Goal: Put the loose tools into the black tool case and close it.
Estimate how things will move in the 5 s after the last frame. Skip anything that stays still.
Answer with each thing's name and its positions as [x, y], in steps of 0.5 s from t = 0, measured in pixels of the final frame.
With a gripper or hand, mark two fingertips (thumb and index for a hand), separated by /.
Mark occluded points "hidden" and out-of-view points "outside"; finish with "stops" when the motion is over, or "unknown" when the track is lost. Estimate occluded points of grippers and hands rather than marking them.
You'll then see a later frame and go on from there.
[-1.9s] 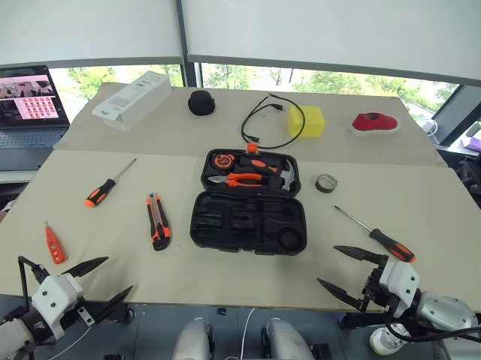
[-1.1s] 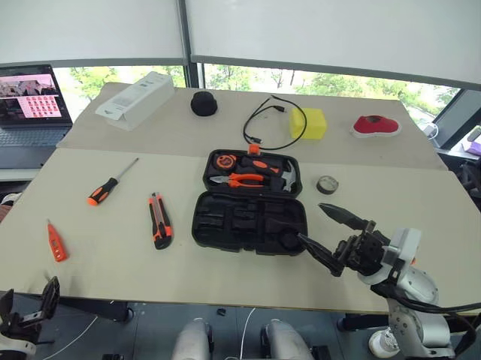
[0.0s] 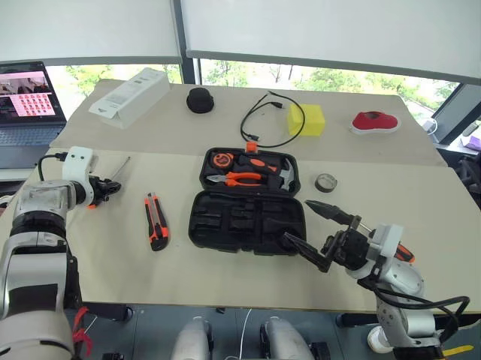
black and orange screwdriver: [106, 186] [109, 190] [200, 193] [229, 195] [242, 198] stops
orange voltage tester pen: hidden [55, 245] [59, 240] [61, 237] [62, 236] [62, 236] [62, 236] [62, 236] [61, 238] [59, 242] [58, 244]
left gripper: [111, 181]/[121, 186] [114, 185]/[118, 189] [202, 190]/[202, 196] [235, 192]/[234, 197] [247, 195]/[247, 200] [253, 191]/[249, 200] [250, 195]/[250, 200] [253, 196]/[253, 201] [231, 204]/[232, 218] [192, 216]/[196, 245] [186, 225]/[192, 267]
right gripper: [305, 201]/[284, 233] [304, 195]/[286, 232] [319, 195]/[307, 234] [331, 193]/[319, 230] [334, 195]/[320, 230] [328, 198]/[315, 232] [326, 199]/[311, 232] [328, 202]/[313, 234] [361, 218]/[342, 248] [413, 245]/[388, 271] [429, 242]/[406, 266]

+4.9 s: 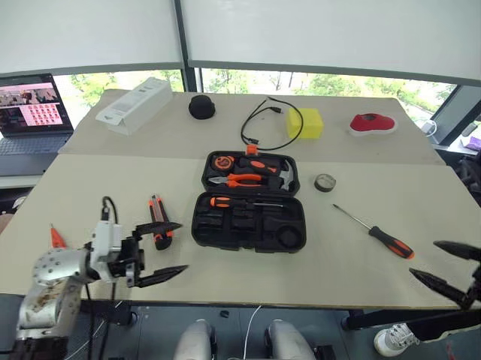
black and orange screwdriver: [380, 236] [380, 236] [379, 234] [304, 212] [272, 209] [267, 211] stops
left gripper: [182, 225]/[189, 265] [205, 227]/[208, 272] [219, 226]/[221, 274] [166, 228]/[181, 263] [155, 232]/[174, 263] [156, 232]/[175, 262] [157, 230]/[176, 260] [134, 238]/[157, 263] [75, 261]/[109, 271] [0, 304]/[36, 297] [32, 249]/[37, 245]
right gripper: [434, 243]/[409, 268] [410, 238]/[395, 254] [389, 232]/[382, 242] [311, 207]/[308, 220] [281, 203]/[279, 214] [273, 203]/[271, 213] [266, 203]/[264, 211] [271, 201]/[268, 214] [294, 197]/[290, 223] [317, 202]/[310, 239] [298, 197]/[295, 246]

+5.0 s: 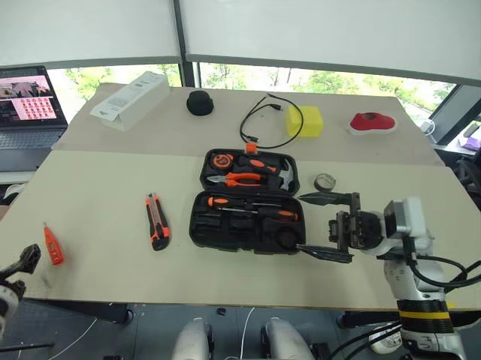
orange voltage tester pen: [53, 245] [52, 245] [92, 226] [183, 201] [232, 210] [229, 213] stops
left gripper: [32, 249]/[37, 245] [45, 243]/[57, 245] [95, 219]/[107, 226] [187, 193]/[188, 203] [232, 203]/[227, 215] [233, 208]/[229, 219] [239, 188]/[234, 204] [234, 203]/[232, 210] [227, 210]/[226, 216] [135, 235]/[153, 245] [93, 232]/[126, 238]
right gripper: [298, 197]/[295, 246] [292, 199]/[290, 246] [303, 199]/[299, 243] [331, 203]/[323, 242] [339, 211]/[326, 248] [337, 210]/[323, 245] [334, 213]/[321, 248] [332, 213]/[320, 247] [332, 210]/[319, 244] [339, 214]/[327, 248] [334, 206]/[325, 245]

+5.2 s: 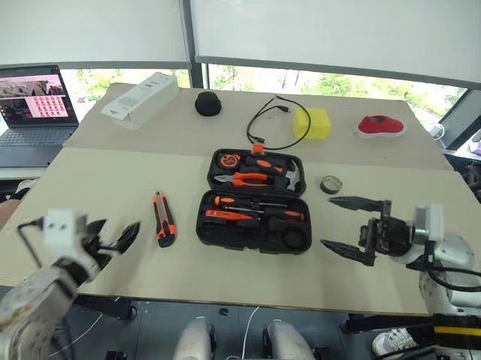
orange and black utility knife: [162, 220] [163, 220] [181, 220] [221, 221] [235, 230] [238, 233] [239, 234] [240, 234] [243, 236] [237, 234] [237, 234]
left gripper: [106, 220]/[140, 222] [161, 224]/[182, 222] [177, 223]/[188, 224] [207, 222]/[215, 234] [229, 224]/[226, 238] [232, 226]/[229, 240] [236, 217]/[238, 227] [240, 221]/[240, 227] [250, 223]/[249, 228] [195, 184]/[206, 215] [189, 190]/[198, 219]
right gripper: [328, 200]/[320, 241] [326, 188]/[319, 230] [335, 201]/[328, 239] [353, 217]/[343, 254] [353, 221]/[342, 258] [353, 218]/[341, 254] [352, 213]/[338, 248] [346, 209]/[331, 243] [344, 208]/[331, 242] [402, 229]/[374, 247] [373, 183]/[351, 204]

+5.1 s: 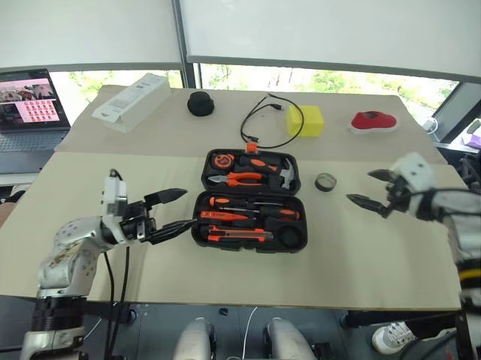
black and orange screwdriver: [243, 202] [243, 202] [243, 202] [243, 202] [243, 202] [243, 206] [243, 211] [244, 220] stops
black and orange screwdriver: [265, 213] [265, 213] [265, 213] [265, 213] [265, 213] [266, 217] [268, 222] [271, 232] stops
orange voltage tester pen: [228, 215] [228, 215] [228, 215] [228, 215] [228, 215] [227, 220] [227, 225] [228, 237] stops
orange and black utility knife: [237, 234] [237, 234] [237, 234] [237, 234] [237, 234] [236, 239] [236, 246] [239, 259] stops
roll of black tape: [330, 183] [329, 183] [319, 191] [295, 227] [292, 236] [294, 241] [295, 248] [300, 260] stops
black tool case: [253, 202] [253, 202] [253, 202] [253, 202] [253, 202] [253, 206] [253, 211] [255, 220] stops
left gripper: [187, 191]/[197, 220] [202, 195]/[211, 225] [201, 202]/[208, 235] [201, 226]/[201, 265] [204, 226]/[204, 263] [197, 214]/[200, 240] [199, 209]/[199, 222] [197, 214]/[198, 219] [193, 203]/[203, 210] [198, 192]/[212, 201] [211, 195]/[214, 201]
right gripper: [368, 173]/[346, 196] [328, 181]/[320, 198] [316, 190]/[312, 198] [294, 227]/[290, 238] [291, 232]/[292, 246] [297, 222]/[297, 239] [303, 216]/[303, 226] [311, 217]/[312, 223] [312, 211]/[310, 216] [301, 197]/[300, 204] [298, 197]/[297, 202]

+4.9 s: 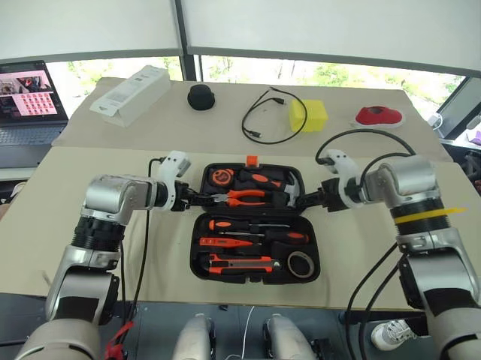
black and orange screwdriver: [244, 225] [243, 220] [234, 220] hidden hidden hidden hidden hidden hidden hidden hidden
black and orange screwdriver: [272, 236] [271, 229] [262, 232] hidden hidden hidden hidden hidden hidden hidden hidden
orange voltage tester pen: [228, 242] [228, 236] [217, 236] hidden hidden hidden hidden hidden hidden hidden hidden
orange and black utility knife: [240, 264] [241, 254] [228, 256] hidden hidden hidden hidden hidden hidden hidden hidden
roll of black tape: [302, 265] [303, 253] [287, 259] hidden hidden hidden hidden hidden hidden hidden hidden
black tool case: [256, 224] [256, 214] [247, 214] [243, 242] [243, 242] [242, 232] [243, 214] stops
left gripper: [213, 197]/[216, 202] [203, 188]/[204, 193] [188, 190]/[189, 195] [161, 216]/[171, 233] [183, 192]/[183, 194] [187, 212]/[187, 216] [183, 220]/[183, 223] [222, 193]/[224, 197] [235, 196]/[237, 199] [236, 195]/[238, 198] [237, 200]/[238, 202]
right gripper: [298, 198]/[296, 204] [298, 191]/[298, 196] [309, 199]/[307, 204] [322, 221]/[313, 248] [304, 283]/[303, 287] [287, 260]/[286, 264] [289, 220]/[289, 223] [273, 245]/[272, 248] [268, 239]/[267, 242] [261, 232]/[261, 236] [277, 227]/[271, 237]
human hand on the right: outside outside [469, 155]/[464, 161] [466, 163]/[461, 172] [464, 160]/[459, 169] [464, 161]/[459, 169] [467, 163]/[462, 171] [466, 161]/[461, 169] [464, 160]/[458, 168] stops

